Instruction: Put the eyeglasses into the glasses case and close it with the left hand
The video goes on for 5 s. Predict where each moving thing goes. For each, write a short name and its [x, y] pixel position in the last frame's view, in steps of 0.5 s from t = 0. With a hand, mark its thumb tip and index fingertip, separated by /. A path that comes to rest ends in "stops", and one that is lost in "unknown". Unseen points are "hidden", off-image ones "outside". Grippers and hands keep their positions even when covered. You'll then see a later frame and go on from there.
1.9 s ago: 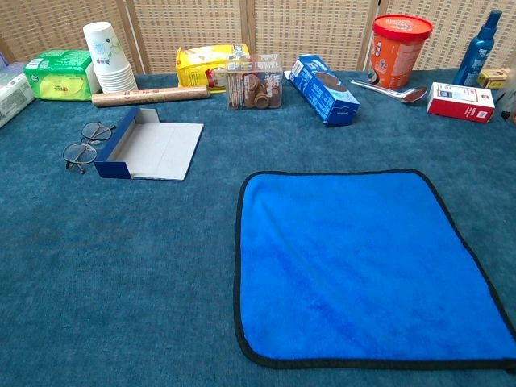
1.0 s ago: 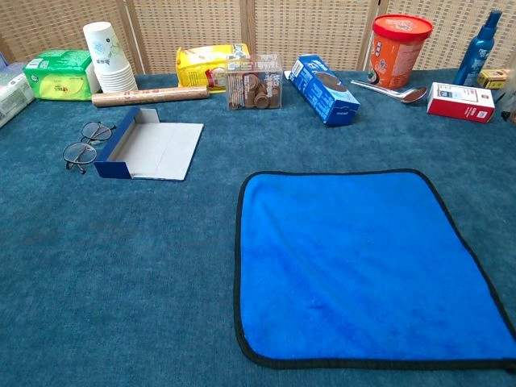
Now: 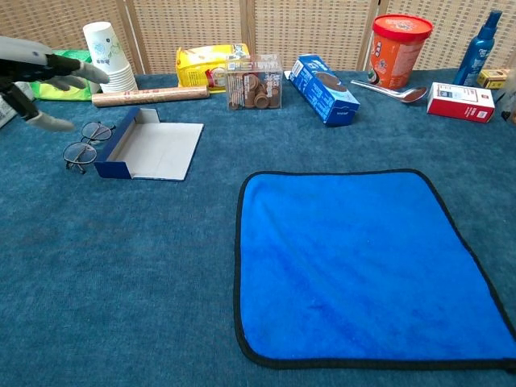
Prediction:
blue glasses case: [149, 148] [149, 148] [149, 148] [149, 150] [151, 159] [151, 166] [151, 167] [151, 168] [156, 173] [156, 181] [148, 190]
left robot hand: [74, 127]/[108, 80] [106, 117]/[135, 80] [135, 116]/[156, 84] [155, 126]/[174, 97] [176, 134]/[198, 103] [199, 145]/[226, 113] [176, 135]/[203, 102] [165, 146]/[191, 115] [183, 160]/[210, 127] [196, 174]/[230, 140] [185, 182]/[222, 146]

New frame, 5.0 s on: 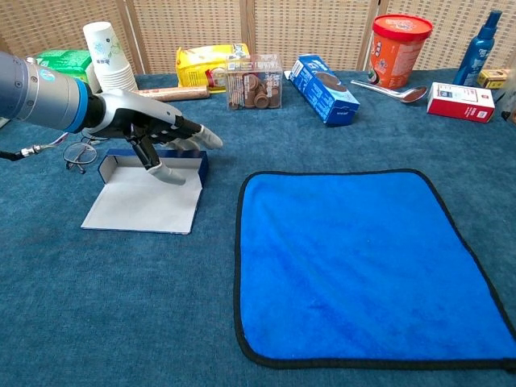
thin-framed eyeglasses: [88, 145] [88, 145] [88, 145] [88, 145] [89, 145] [101, 141] [107, 140] stops
left robot hand: [185, 182]/[222, 146] [150, 151]/[185, 112] [72, 141]/[111, 98] [56, 150]/[94, 105] [62, 156]/[99, 110] [89, 151]/[124, 105] [114, 144]/[143, 95] [108, 141]/[133, 104] [101, 143]/[120, 123] [111, 147]/[122, 134] [109, 146]/[112, 141]

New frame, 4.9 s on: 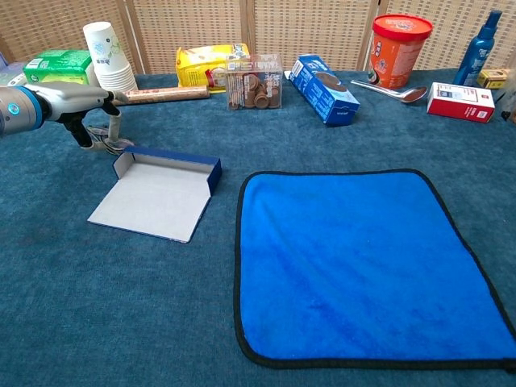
thin-framed eyeglasses: [109, 140] [107, 141] [101, 130] [92, 118] [114, 127] [142, 141] [152, 160] [154, 170] [157, 175] [159, 185] [160, 187]
left robot hand: [108, 146]/[113, 140] [110, 148]/[110, 143] [100, 133]/[102, 129] [93, 117]/[92, 111] [116, 124]/[114, 119] [143, 139]/[141, 134] [154, 158]/[152, 153] [156, 169]/[155, 163] [158, 171]/[167, 160] [155, 170]/[183, 126] [146, 174]/[170, 124]

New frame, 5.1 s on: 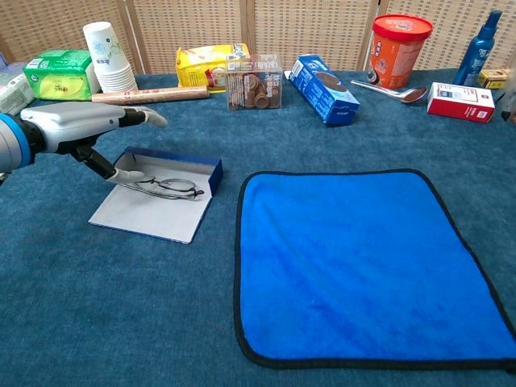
thin-framed eyeglasses: [160, 187] [160, 187] [164, 183] [170, 175] [170, 175] [170, 175] [170, 175] [170, 181] [170, 193] [171, 207] [158, 227]
blue glasses case: [158, 194] [158, 194] [158, 194] [158, 194] [158, 194] [158, 194] [158, 194] [158, 202] [158, 216] [159, 233] [145, 258]
left robot hand: [144, 176]/[166, 125] [152, 182]/[173, 131] [162, 181]/[183, 131] [173, 172]/[192, 124] [165, 174]/[187, 127] [162, 172]/[185, 128] [174, 182]/[199, 140] [172, 200]/[201, 156] [171, 216]/[204, 168] [168, 235]/[208, 183] [148, 260]/[195, 202]

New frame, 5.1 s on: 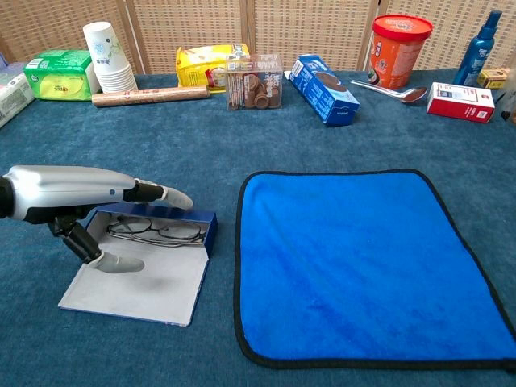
thin-framed eyeglasses: [155, 231] [149, 252] [133, 272] [117, 288] [107, 306] [104, 314] [106, 320] stops
blue glasses case: [142, 263] [133, 289] [114, 314] [96, 332] [88, 350] [88, 357] [92, 362] stops
left robot hand: [143, 265]/[192, 206] [131, 293]/[186, 226] [106, 320]/[170, 244] [76, 344]/[149, 258] [56, 371]/[137, 275] [47, 384]/[134, 285] [48, 385]/[139, 293] [42, 352]/[121, 248] [0, 302]/[43, 211] [0, 343]/[2, 240] outside

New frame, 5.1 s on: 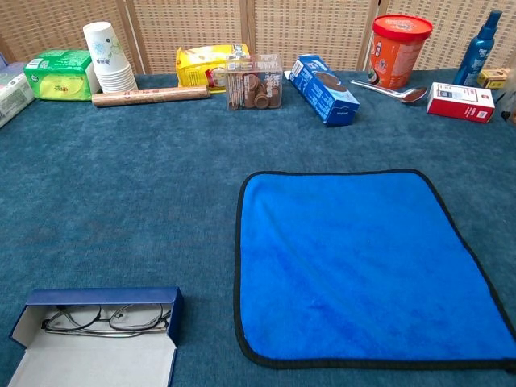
thin-framed eyeglasses: [106, 320] [106, 320] [106, 320] [106, 320] [108, 319] [110, 317] [110, 317] [112, 315] [120, 306] [130, 295] [132, 293]
blue glasses case: [92, 362] [92, 362] [92, 362] [92, 362] [94, 360] [96, 357] [96, 355] [97, 350] [100, 337] [107, 315] [118, 298]
left robot hand: outside [0, 385]/[30, 347] [0, 385]/[59, 374] [2, 385]/[76, 375] [14, 385]/[94, 371] [29, 385]/[109, 360] [32, 385]/[98, 341] [32, 385]/[51, 368] [28, 385]/[28, 377] [33, 352]/[38, 335] [65, 302]/[104, 234]

